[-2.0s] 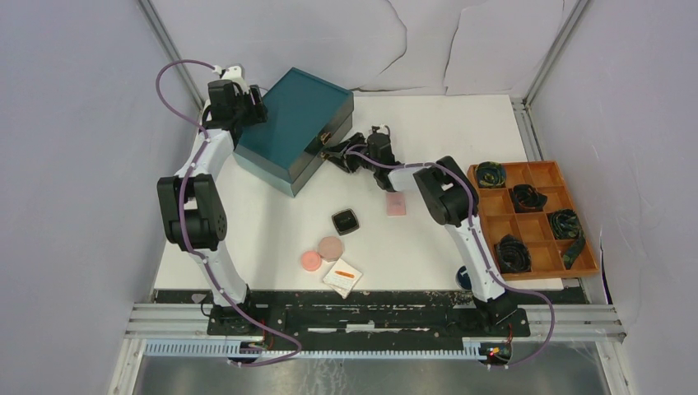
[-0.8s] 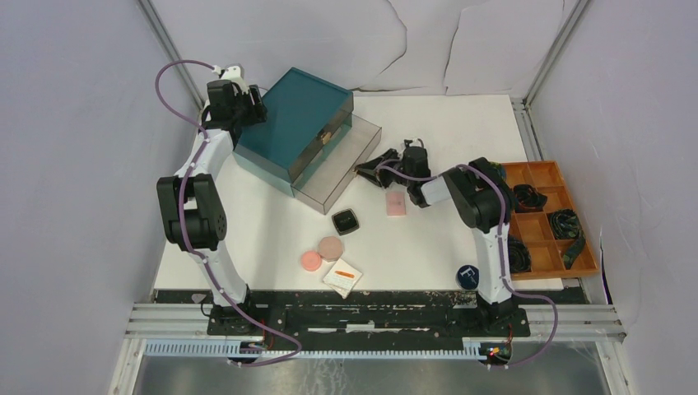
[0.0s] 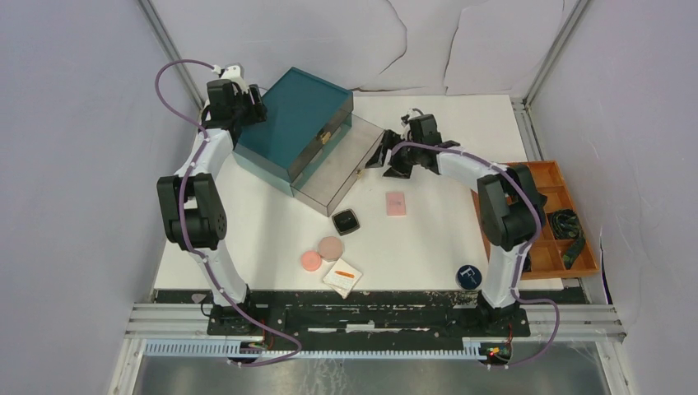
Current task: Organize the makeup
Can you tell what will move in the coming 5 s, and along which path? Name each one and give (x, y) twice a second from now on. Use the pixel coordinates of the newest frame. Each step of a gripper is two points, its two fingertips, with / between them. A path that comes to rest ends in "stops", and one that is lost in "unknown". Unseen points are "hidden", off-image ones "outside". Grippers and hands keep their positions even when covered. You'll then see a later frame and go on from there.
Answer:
pink rectangular palette: (396, 203) (396, 203) (396, 203) (396, 203) (397, 203) (401, 197) (361, 146) (346, 136) (345, 142) (345, 150) (345, 150)
robot's right gripper: (368, 166)/(385, 174) (397, 179)/(425, 181) (386, 203)/(414, 197) (382, 208)/(410, 204) (392, 203)/(404, 202) (395, 192)/(409, 190) (350, 115)/(365, 116) (339, 131)/(352, 134) (339, 134)/(354, 138) (345, 134)/(366, 137) (399, 168)/(426, 170)

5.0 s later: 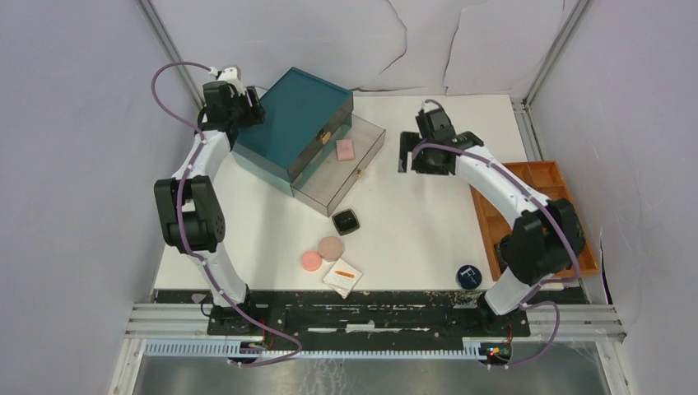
robot's left gripper: (244, 115)/(264, 112) (244, 115)/(263, 112) (244, 117)/(263, 114) (286, 123)/(307, 126) (344, 157)/(362, 169) (390, 205)/(404, 227) (421, 239)/(430, 264) (448, 261)/(455, 287) (459, 262)/(466, 289) (467, 264)/(474, 291) (468, 268)/(475, 293)
robot's right gripper: (400, 170)/(427, 172) (431, 228)/(460, 232) (437, 233)/(468, 238) (437, 234)/(468, 241) (430, 191)/(460, 200) (418, 154)/(445, 165) (418, 141)/(445, 151) (431, 144)/(457, 153) (433, 147)/(459, 155) (435, 151)/(461, 158) (435, 155)/(461, 161)

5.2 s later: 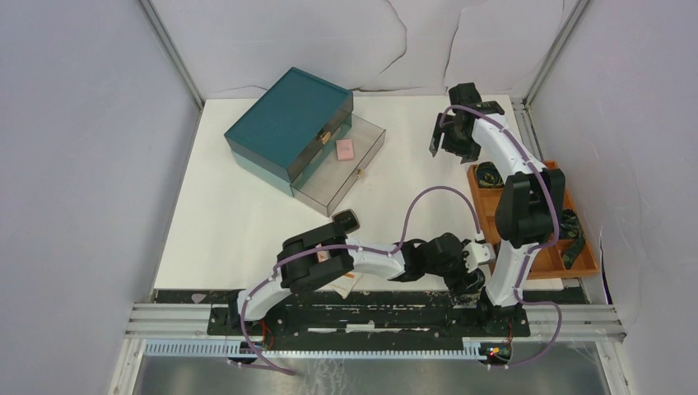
dark blue round compact: (470, 279) (470, 279) hidden hidden hidden (337, 167) (338, 172) (339, 177) hidden hidden hidden
black square compact: (346, 222) (346, 222) hidden (346, 222) (346, 222) (346, 222) (346, 222) (346, 222) (346, 222) (353, 221) (364, 219)
robot's left gripper: (472, 270)/(478, 291) (461, 259)/(468, 279) (411, 217)/(423, 233) (379, 178)/(394, 192) (344, 148)/(362, 158) (325, 153)/(344, 161) (322, 158)/(346, 168) (302, 139)/(330, 148) (296, 154)/(324, 164) (297, 160)/(325, 169) (295, 163)/(323, 172)
robot's right gripper: (436, 154)/(462, 161) (438, 156)/(463, 163) (433, 158)/(457, 166) (430, 166)/(452, 174) (423, 181)/(445, 188) (405, 187)/(427, 190) (374, 205)/(397, 200) (342, 220)/(363, 210) (335, 227)/(357, 216) (340, 224)/(361, 214) (361, 221)/(380, 211)

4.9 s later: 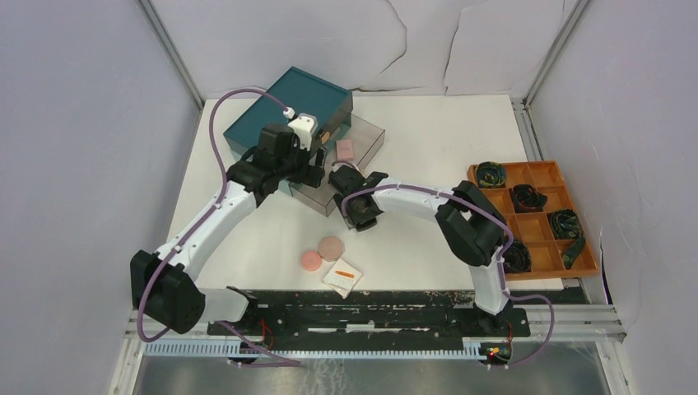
black square compact: (364, 219) hidden (346, 151) (351, 151) (352, 157) stops
tan round powder puff: (330, 248) (330, 248) (330, 248) (330, 248) (330, 248) (330, 248) (331, 239) (337, 202) (337, 173) (326, 185) (326, 195)
robot's left gripper: (296, 163)/(324, 173) (294, 168)/(322, 178) (299, 172)/(326, 184) (308, 201)/(334, 215) (312, 227)/(336, 238) (322, 239)/(344, 250) (326, 240)/(344, 248) (349, 176)/(369, 185) (322, 160)/(342, 165) (316, 188)/(335, 194) (311, 185)/(337, 194)
robot's right gripper: (355, 223)/(374, 213) (334, 151)/(356, 142) (339, 155)/(359, 150) (336, 154)/(361, 149) (342, 142)/(369, 137) (353, 136)/(382, 130) (366, 140)/(395, 135) (372, 145)/(400, 140) (378, 158)/(407, 153) (380, 165)/(408, 160) (378, 165)/(406, 161)

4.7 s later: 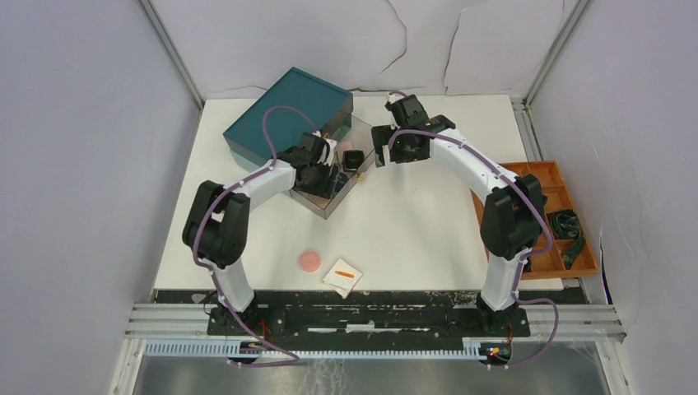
white packet with orange stripe: (342, 277) (342, 277) (342, 277) (342, 277) (342, 277) (342, 277) (342, 276) (350, 262) (350, 181) (349, 147) (358, 144)
robot's left gripper: (314, 191)/(333, 196) (312, 180)/(338, 188) (308, 155)/(338, 164) (263, 143)/(296, 144) (240, 161)/(272, 157) (249, 168)/(279, 165) (252, 171)/(282, 168) stops
robot's right gripper: (378, 164)/(407, 160) (378, 170)/(407, 165) (358, 231)/(381, 214) (343, 264)/(359, 240) (334, 282)/(347, 255) (332, 289)/(347, 263) (333, 283)/(349, 257) (338, 271)/(348, 256) (343, 174)/(362, 159) (334, 145)/(354, 136) (345, 137)/(366, 131)

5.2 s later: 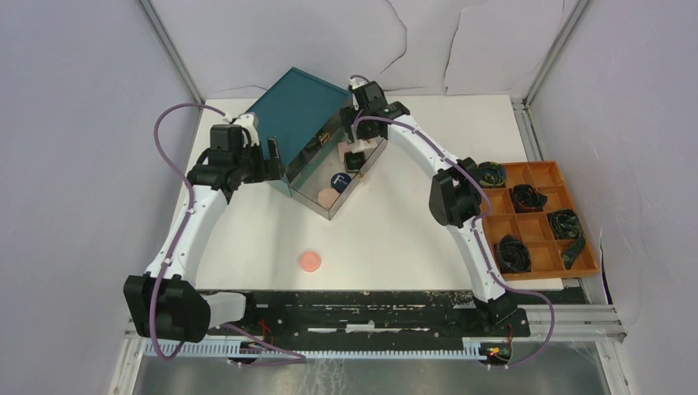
robot's left gripper: (254, 171)/(283, 169) (254, 168)/(284, 166) (287, 212)/(316, 213) (297, 249)/(325, 249) (292, 259)/(319, 258) (301, 256)/(327, 256) (301, 264)/(328, 263) (302, 264)/(326, 263) (301, 264)/(319, 264) (323, 195)/(343, 196) (311, 164)/(330, 165)
robot's right gripper: (349, 139)/(372, 132) (353, 135)/(379, 127) (364, 127)/(392, 119) (367, 140)/(395, 133) (367, 145)/(394, 138) (369, 149)/(395, 142) (369, 153)/(396, 146) (377, 153)/(404, 148) stops

